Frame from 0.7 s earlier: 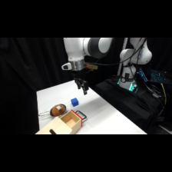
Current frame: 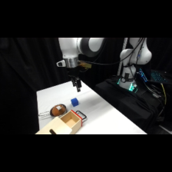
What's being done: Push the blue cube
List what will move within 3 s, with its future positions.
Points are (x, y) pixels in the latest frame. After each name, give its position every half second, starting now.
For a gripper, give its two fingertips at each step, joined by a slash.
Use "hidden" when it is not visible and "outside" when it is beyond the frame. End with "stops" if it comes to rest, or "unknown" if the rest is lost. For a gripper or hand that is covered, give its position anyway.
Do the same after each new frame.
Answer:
black robot gripper: (79, 91)/(74, 86) (69, 87)/(67, 82) (68, 89)/(67, 87) (69, 93)/(69, 92) (72, 97)/(72, 97) (74, 99)/(73, 99) (73, 99)/(73, 98)

